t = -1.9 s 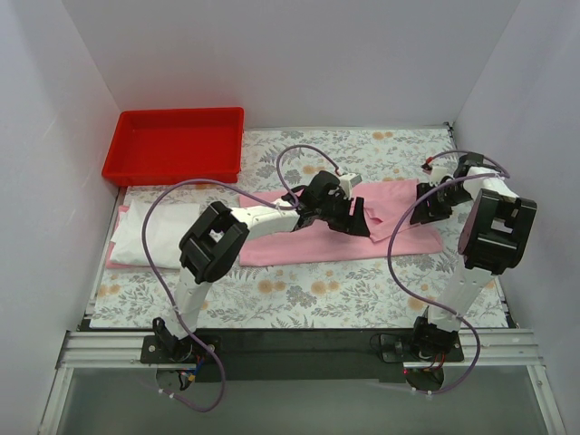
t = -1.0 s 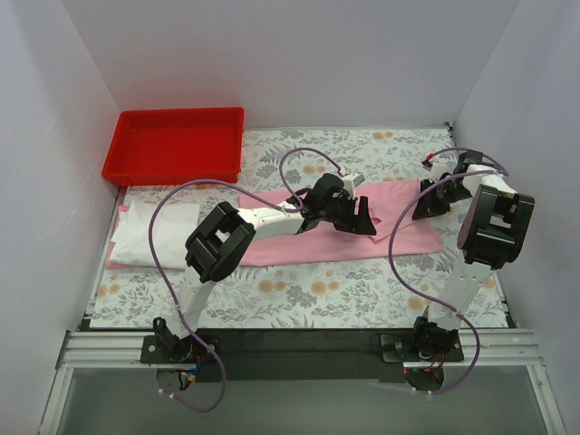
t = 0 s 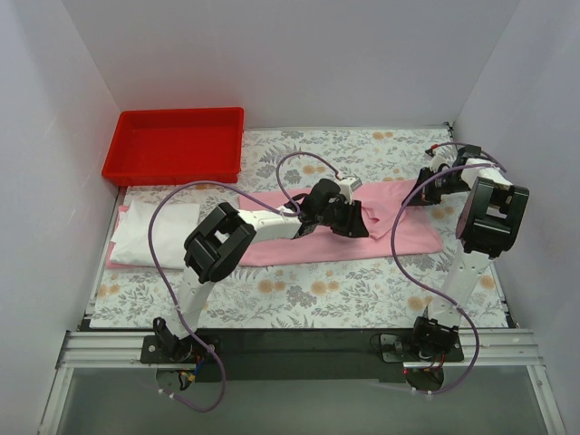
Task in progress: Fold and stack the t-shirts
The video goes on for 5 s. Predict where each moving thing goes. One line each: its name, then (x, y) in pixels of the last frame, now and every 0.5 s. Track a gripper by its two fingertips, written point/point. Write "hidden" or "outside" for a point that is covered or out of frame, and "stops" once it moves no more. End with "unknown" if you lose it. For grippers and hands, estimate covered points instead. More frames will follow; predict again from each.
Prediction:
robot's left gripper: (369, 234)/(374, 231) (363, 243)/(367, 246) (381, 240)/(383, 247) (377, 244)/(379, 251) (379, 243)/(381, 250) (379, 245)/(380, 251) (379, 243)/(379, 244) (376, 237)/(376, 237) (371, 223)/(371, 223) (365, 203)/(367, 204) (357, 202)/(357, 202)
robot's right gripper: (403, 203)/(403, 203) (402, 200)/(402, 200) (402, 202)/(402, 202) (402, 202)/(402, 202) (402, 201)/(402, 201) (401, 202)/(401, 202) (401, 202)/(401, 202) (399, 201)/(400, 202) (396, 198)/(400, 202) (400, 189)/(404, 192) (407, 204)/(407, 204)

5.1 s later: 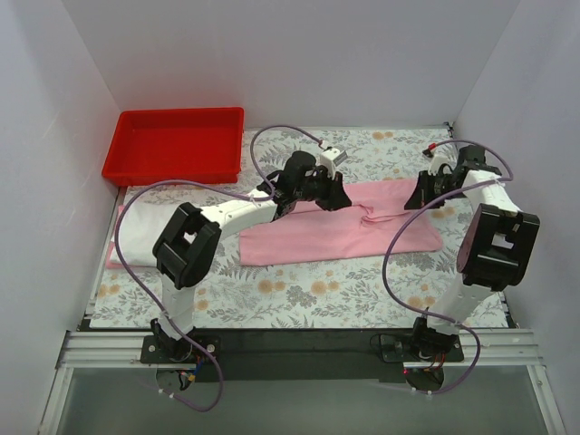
robot's left gripper: (356, 204)/(357, 204) (346, 230)/(347, 230) (342, 238)/(343, 238) (341, 241)/(341, 241) (341, 242)/(341, 242) (341, 242)/(342, 242) (341, 242)/(341, 242) (341, 242)/(342, 242) (341, 242)/(342, 242) (339, 244)/(341, 242) (342, 230)/(344, 228)
robot's right gripper: (405, 206)/(405, 206) (389, 222)/(389, 222) (391, 218)/(391, 218) (390, 222)/(390, 222) (388, 209)/(388, 209) (386, 194)/(386, 194) (387, 192)/(387, 192) (385, 218)/(385, 218) (381, 206)/(381, 206) (375, 212)/(375, 212) (375, 197)/(375, 197)

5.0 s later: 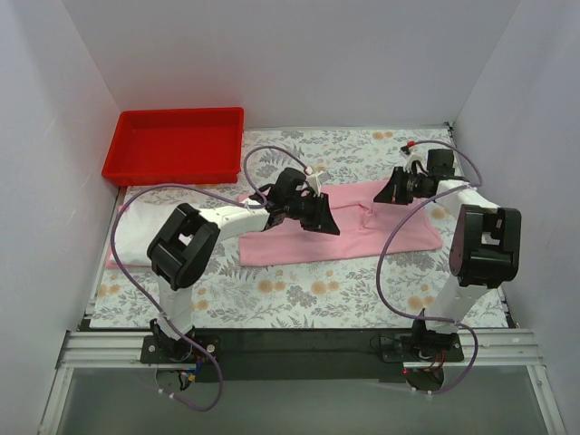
pink t-shirt: (341, 224) (341, 224) (342, 212) (343, 192) (344, 197) (349, 225) (344, 267) (343, 267) (338, 255) (325, 228) (324, 222)
robot's left gripper: (342, 231)/(344, 229) (336, 226)/(338, 225) (309, 222)/(311, 220) (289, 219)/(291, 220) (294, 240)/(296, 241) (324, 286)/(326, 288) (339, 274)/(342, 275) (320, 232)/(323, 231) (313, 221)/(315, 220) (289, 201)/(291, 199) (288, 189)/(290, 186)
robot's right gripper: (375, 199)/(375, 199) (371, 216)/(371, 216) (373, 205)/(373, 205) (365, 160)/(369, 159) (392, 158)/(397, 156) (407, 176)/(412, 174) (399, 195)/(401, 194) (377, 215)/(377, 214) (364, 200)/(364, 199) (339, 173)/(339, 173) (336, 166)/(342, 163)

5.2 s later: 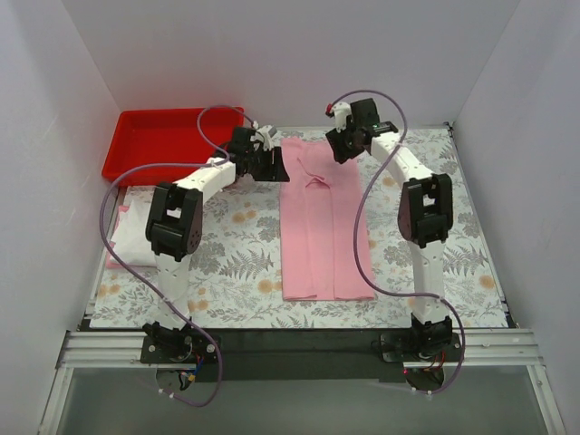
pink t-shirt: (324, 220) (324, 220) (324, 220) (324, 220) (324, 220) (323, 223) (320, 228) (317, 222) (315, 210) (314, 202) (313, 196)
robot's left gripper: (285, 181)/(294, 174) (276, 151)/(290, 153) (287, 294)/(297, 307) (295, 297)/(303, 308) (293, 301)/(300, 311) (298, 306)/(298, 307) (297, 319)/(297, 319) (297, 280)/(297, 280) (294, 238)/(294, 238) (291, 209)/(291, 209) (288, 205)/(288, 205)
robot's right gripper: (335, 157)/(349, 148) (352, 141)/(374, 110) (364, 282)/(363, 257) (361, 296)/(359, 284) (363, 302)/(361, 291) (358, 296)/(357, 294) (356, 303)/(356, 303) (350, 274)/(350, 274) (345, 236)/(345, 236) (342, 205)/(342, 205) (338, 202)/(338, 202)

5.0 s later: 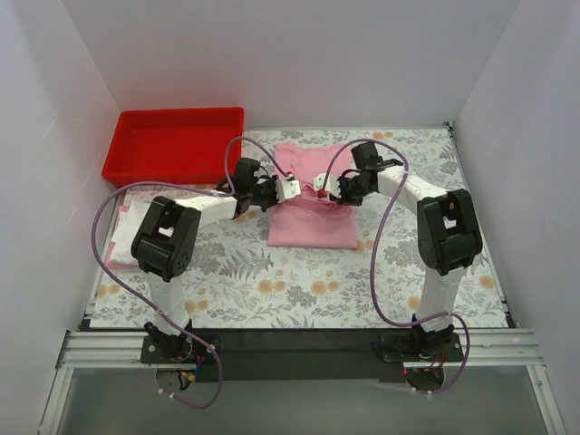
pink t-shirt: (313, 197) (312, 192) (312, 192) (312, 192) (312, 192) (312, 192) (312, 192) (315, 195) (318, 198) (313, 243) (303, 253)
robot's left gripper: (288, 205)/(288, 205) (284, 196)/(289, 201) (276, 182)/(282, 187) (281, 233)/(287, 240) (274, 245)/(279, 252) (276, 247)/(277, 248) (276, 246)/(277, 247) (278, 235)/(278, 235) (279, 233)/(279, 233) (275, 258)/(275, 258) (264, 232)/(264, 232)
robot's right gripper: (338, 201)/(338, 201) (336, 195)/(336, 187) (344, 188)/(345, 179) (344, 246)/(343, 238) (345, 247)/(344, 240) (347, 246)/(346, 236) (346, 245)/(345, 237) (348, 227)/(348, 227) (356, 232)/(356, 232) (359, 264)/(359, 264) (339, 222)/(339, 222)

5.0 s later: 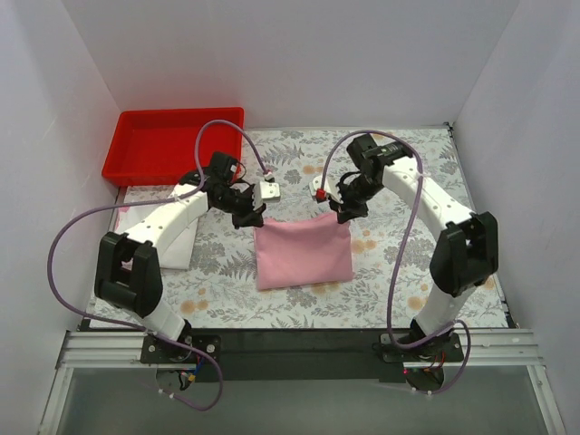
pink t-shirt: (303, 253) (299, 250) (303, 268) (307, 288) (307, 288) (307, 289) (307, 292) (308, 293) (306, 290) (305, 286) (304, 284)
robot's left gripper: (264, 232)/(264, 232) (263, 233)/(263, 233) (271, 261)/(271, 261) (287, 251)/(292, 256) (308, 262)/(314, 266) (311, 271)/(311, 271) (312, 278)/(312, 278) (311, 278)/(311, 278) (313, 269)/(313, 269) (315, 260)/(315, 260) (312, 256)/(312, 256)
robot's right gripper: (339, 222)/(339, 222) (332, 221)/(332, 221) (344, 261)/(343, 260) (330, 240)/(330, 239) (319, 230)/(319, 230) (318, 233)/(318, 233) (308, 247)/(308, 247) (306, 268)/(306, 268) stops

